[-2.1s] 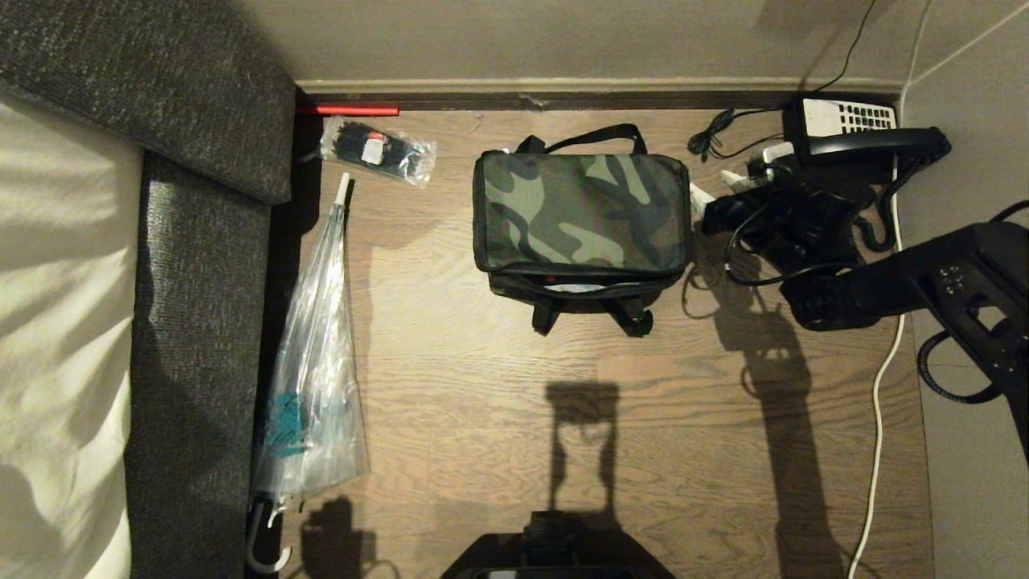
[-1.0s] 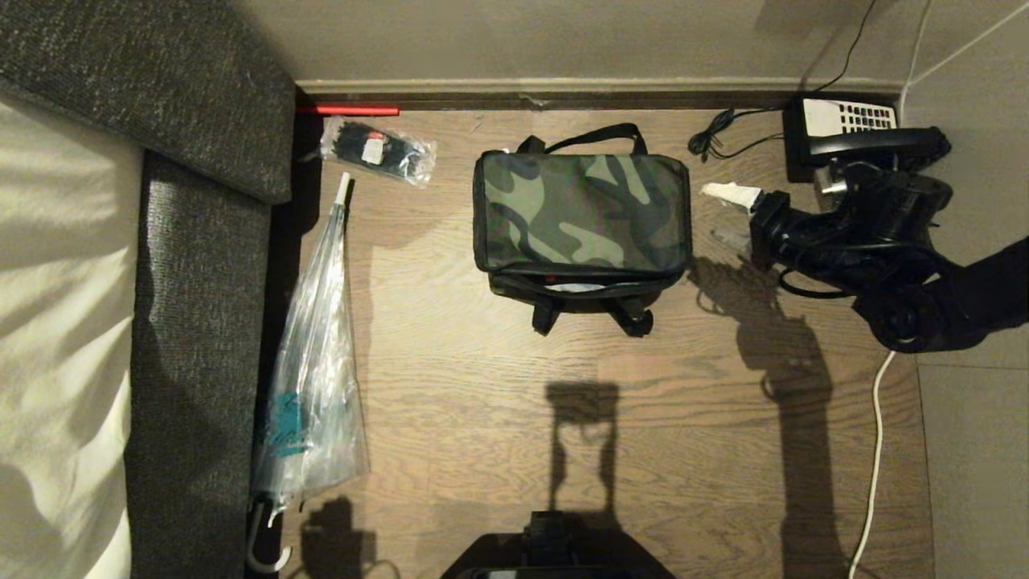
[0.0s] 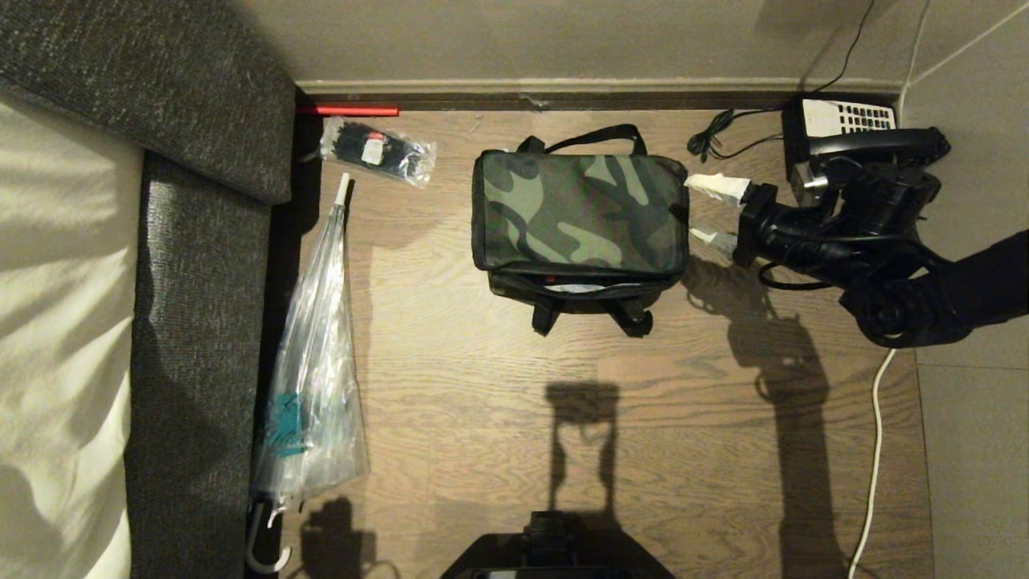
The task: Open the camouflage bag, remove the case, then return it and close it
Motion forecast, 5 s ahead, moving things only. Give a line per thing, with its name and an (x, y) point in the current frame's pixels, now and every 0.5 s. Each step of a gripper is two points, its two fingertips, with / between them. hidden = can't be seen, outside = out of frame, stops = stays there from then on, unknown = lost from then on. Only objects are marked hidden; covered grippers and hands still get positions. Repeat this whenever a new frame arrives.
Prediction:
camouflage bag: (582, 227) (582, 227) (582, 227) (581, 225) (579, 224) (578, 223) (580, 220) (586, 216) (590, 208) (590, 194) (590, 180)
robot's right gripper: (683, 188)/(690, 234) (678, 202)/(688, 243) (672, 208)/(682, 247) (657, 205)/(666, 247) (644, 191)/(650, 237) (639, 168)/(641, 220) (651, 115)/(647, 172) (677, 65)/(668, 126) (684, 61)/(674, 124) (671, 75)/(663, 141) (681, 30)/(665, 107)

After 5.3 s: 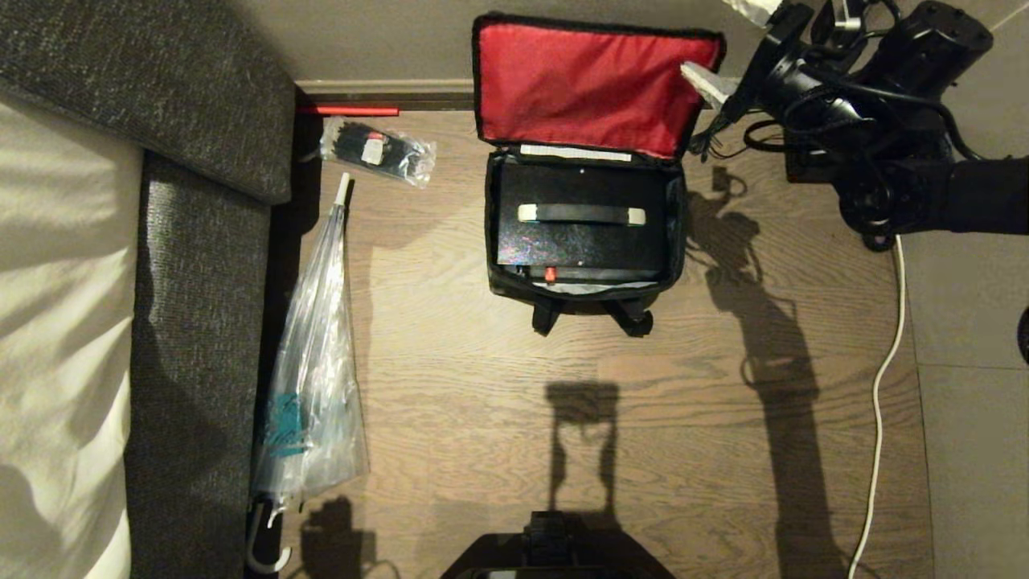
robot's right gripper: outside/(677, 69) (679, 35)/(675, 96) (658, 148)/(672, 191) (668, 239)/(669, 240) (759, 340)/(760, 340) (876, 408)/(878, 406) (809, 383)/(810, 381) (654, 361)/(670, 318) (591, 311)/(610, 249) (623, 278)/(630, 215) (605, 287)/(627, 222)

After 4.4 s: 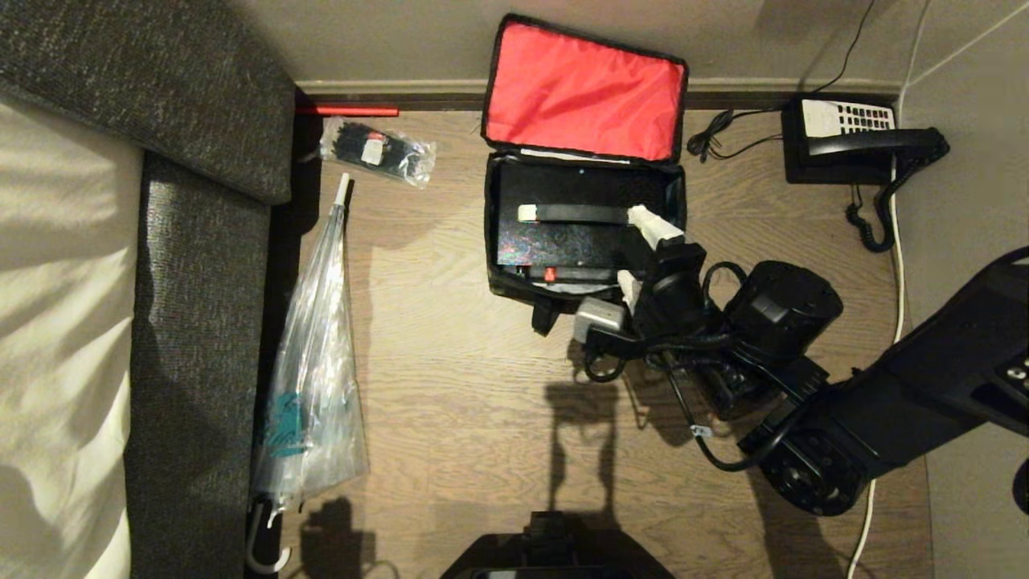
camouflage bag: (585, 174) (585, 174) (585, 174) (585, 174) (585, 174) (585, 174) (585, 174) (585, 174) (585, 185) (585, 196) (585, 196)
black case with handle: (580, 227) (580, 227) (580, 227) (580, 227) (580, 227) (580, 227) (580, 227) (580, 227) (581, 239) (582, 251) (582, 251)
robot's right gripper: (614, 281)/(623, 220) (613, 285)/(631, 220) (586, 281)/(609, 220) (578, 265)/(593, 207) (576, 257)/(591, 202) (590, 247)/(615, 187) (622, 213)/(666, 142) (627, 204)/(672, 132) (626, 201)/(672, 128) (617, 213)/(659, 141) (598, 249)/(622, 183)

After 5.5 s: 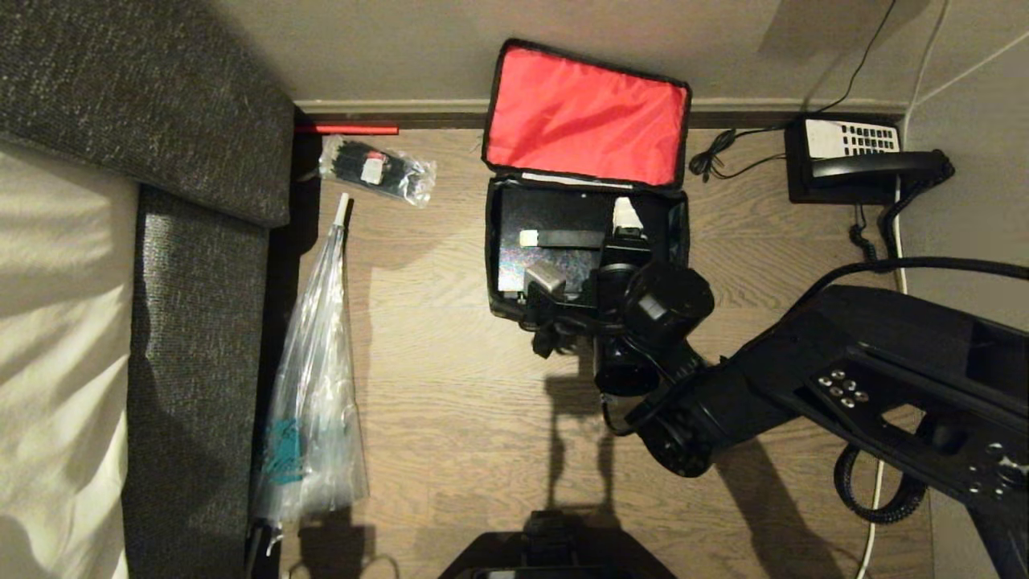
robot's right gripper: (599, 268)/(611, 206) (583, 282)/(587, 224) (570, 278)/(572, 225) (579, 268)/(580, 216) (584, 257)/(588, 207) (583, 247)/(591, 198) (581, 249)/(589, 202) (580, 250)/(590, 204) (580, 252)/(589, 206) (579, 256)/(587, 211) (581, 252)/(595, 207)

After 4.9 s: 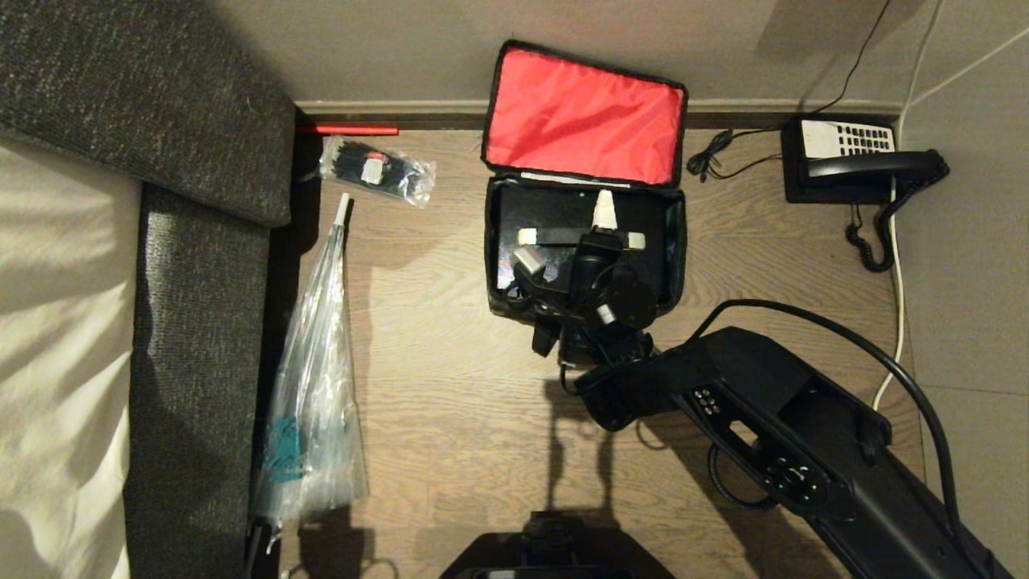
black case with handle: (582, 251) (582, 248) (582, 248) (582, 248) (582, 248) (582, 248) (576, 248) (575, 244) (584, 236) (588, 231) (592, 227)
robot's right gripper: (578, 253)/(592, 208) (588, 248)/(603, 203) (588, 247)/(602, 203) (591, 239)/(594, 230) (587, 233)/(588, 231) (581, 229)/(582, 227) (573, 223)/(573, 221) (573, 212)/(574, 210) (580, 196)/(581, 194) (587, 185)/(587, 183) (589, 179)/(590, 177)

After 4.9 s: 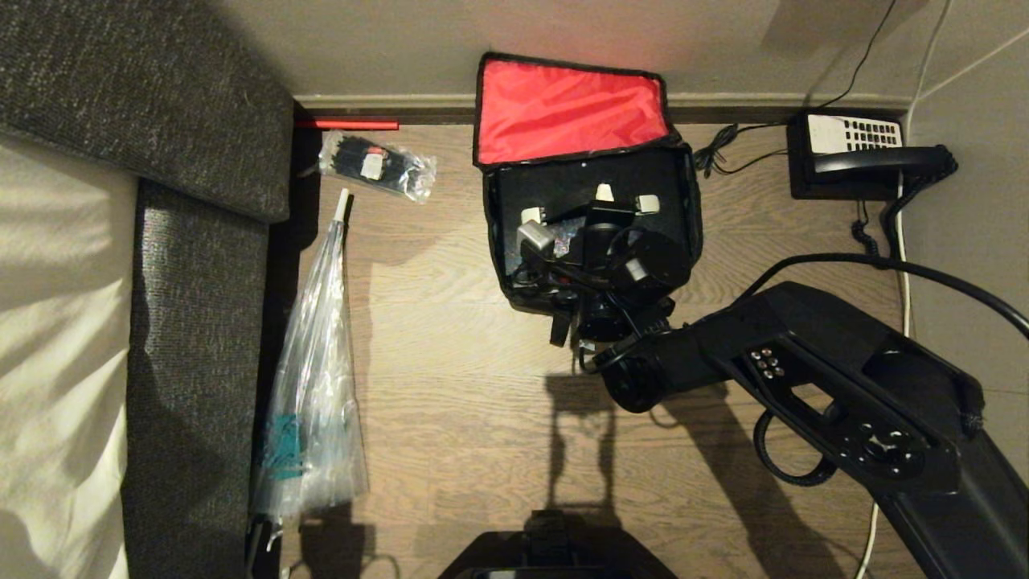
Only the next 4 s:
camouflage bag: (587, 190) (590, 191) (583, 194) (582, 203) (584, 212) (585, 209) stops
black case with handle: (592, 227) (595, 225) (585, 231) (584, 232) (588, 227) (591, 218) (597, 209) (603, 202) (608, 197)
robot's right gripper: (589, 180)/(589, 178) (591, 180)/(592, 177) (579, 189)/(579, 187) (579, 196)/(580, 193) (583, 187)/(584, 184) (589, 170)/(589, 168) (598, 156)/(599, 153) (605, 144)/(606, 141) (610, 139)/(611, 136)

